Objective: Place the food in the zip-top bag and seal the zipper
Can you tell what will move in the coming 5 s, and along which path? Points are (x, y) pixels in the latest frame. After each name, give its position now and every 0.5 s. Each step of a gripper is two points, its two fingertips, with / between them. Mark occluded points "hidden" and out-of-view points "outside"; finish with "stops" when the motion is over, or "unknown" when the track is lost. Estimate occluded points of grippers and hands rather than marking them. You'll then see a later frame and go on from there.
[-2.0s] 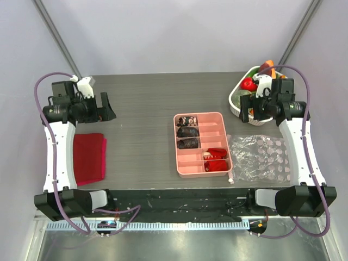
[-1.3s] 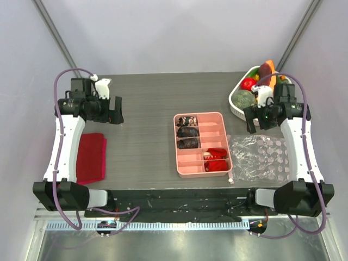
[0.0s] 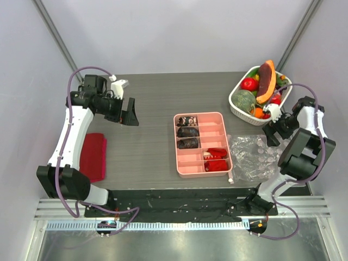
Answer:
clear zip-top bag: (260, 159) (260, 164) (259, 127) (201, 103) (150, 105) (135, 113) (134, 117) (135, 120) (135, 122) (136, 124) (133, 127)
left gripper: (139, 125)/(134, 99) (139, 127)/(135, 100) (140, 127)/(134, 100) (124, 110)/(116, 105) (122, 114)/(117, 111) (122, 118)/(118, 114) (123, 118)/(120, 115) (126, 123)/(122, 119) (128, 128)/(126, 125) (135, 131)/(133, 129) (133, 130)/(132, 129)
right gripper: (269, 146)/(283, 140) (267, 152)/(269, 152) (277, 118)/(278, 119) (221, 89)/(222, 90) (165, 95)/(165, 96) (146, 101)/(146, 102) (145, 104)/(146, 105) (144, 108)/(145, 109) (144, 111)/(144, 112) (144, 111)/(144, 113) (139, 105)/(140, 113)

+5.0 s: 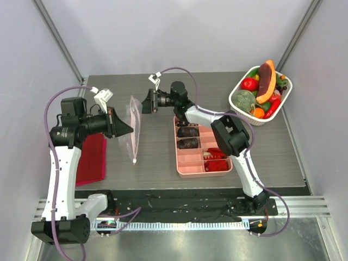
clear zip-top bag: (133, 127) (123, 123) (129, 128) (133, 129) (135, 132) stops
left gripper: (133, 130)/(133, 129) (117, 129)/(116, 128) (146, 124)/(146, 122) (149, 120)/(149, 119) (124, 129)/(124, 128) (129, 130)/(129, 129) (139, 127)/(138, 126) (141, 126)/(141, 125) stops
right gripper: (139, 105)/(140, 114) (141, 104)/(141, 107) (149, 117)/(149, 120) (153, 119)/(154, 121) (158, 124)/(158, 125) (164, 121)/(162, 125) (205, 95)/(214, 99) (258, 78)/(266, 85) (257, 92)/(268, 98) (259, 97)/(268, 106) (260, 95)/(267, 106)

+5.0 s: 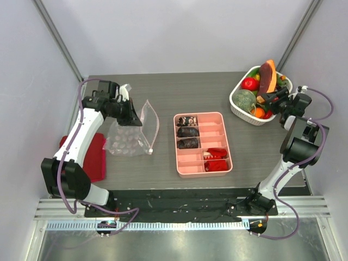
clear zip-top bag: (133, 134) (133, 134) (133, 134) (133, 133) (132, 131) (130, 130) (129, 130) (129, 130) (127, 127) (130, 125) (131, 123)
orange and dark red food slice: (267, 81) (268, 80) (269, 79) (268, 70) (225, 85) (176, 113) (165, 116) (155, 119) (142, 117) (140, 116) (135, 118)
left gripper: (142, 126)/(142, 125) (142, 126)/(142, 125) (142, 126)/(142, 125) (142, 125)/(142, 124) (141, 122)/(141, 121) (140, 120)/(139, 119) (140, 119)/(139, 118) (142, 120)/(142, 119) (147, 121)/(147, 119) (151, 122)/(151, 121) (155, 119)/(155, 118)
right gripper: (260, 95)/(267, 106) (260, 96)/(265, 104) (264, 96)/(265, 99) (266, 89)/(268, 92) (238, 104)/(240, 107) (199, 126)/(199, 129) (184, 127)/(185, 130) (172, 127)/(172, 130) (158, 126)/(158, 129) (155, 126)/(156, 129) (150, 127)/(151, 130)

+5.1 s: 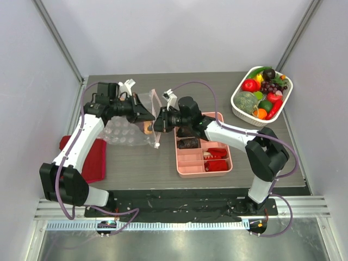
clear zip-top bag: (131, 123) (130, 134) (138, 135) (139, 133) (140, 134) (143, 129) (143, 122) (141, 125) (142, 130) (139, 132) (137, 130)
orange and dark red food slice: (135, 118) (132, 127) (142, 134) (140, 135) (141, 136) (142, 133) (148, 136) (142, 134) (140, 141) (138, 141) (135, 140)
left gripper: (156, 119)/(155, 118) (151, 110)/(151, 109) (146, 115)/(146, 114) (146, 115)/(145, 114) (145, 116)/(144, 115) (140, 120)/(139, 119) (128, 123)/(127, 122) (132, 127)/(131, 126) (135, 124)/(135, 122) (137, 120)/(137, 119) (138, 117)/(137, 116)
right gripper: (149, 127)/(150, 130) (152, 124)/(160, 132) (153, 120)/(166, 125) (169, 126)/(180, 126) (165, 117)/(165, 120) (155, 110)/(155, 112) (140, 108)/(140, 110) (145, 111)/(146, 113) (153, 108)/(155, 109) (185, 91)/(194, 91) (248, 91)/(260, 92)

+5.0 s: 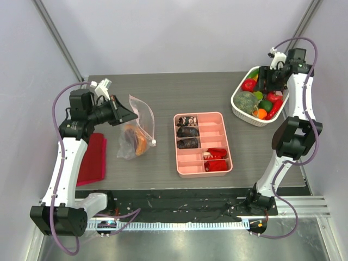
green netted melon: (246, 102) (246, 102) (246, 102) (246, 102) (238, 103) (225, 105) (212, 107) (199, 109) (186, 111) (173, 113) (166, 114)
right gripper: (254, 91)/(266, 92) (252, 109)/(262, 108) (252, 112)/(261, 112) (253, 113)/(258, 113) (247, 113)/(250, 113) (235, 113)/(237, 114) (223, 114)/(225, 115) (210, 114)/(213, 115) (198, 115)/(200, 116) (186, 115)/(188, 117) (179, 115)/(181, 116)

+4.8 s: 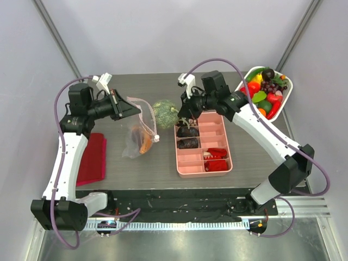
green netted melon: (165, 114) (168, 113) (170, 112) (173, 111) (175, 110) (178, 109) (180, 108) (183, 107) (185, 106) (188, 105) (190, 104)
right gripper: (178, 115)/(180, 117) (180, 114)/(182, 116) (183, 112)/(185, 114) (185, 111)/(187, 113) (188, 109)/(190, 111) (190, 108)/(192, 110) (193, 107)/(195, 108) (195, 105)/(197, 107) (198, 104)/(199, 106) (200, 102)/(202, 104) (203, 101)/(204, 103)

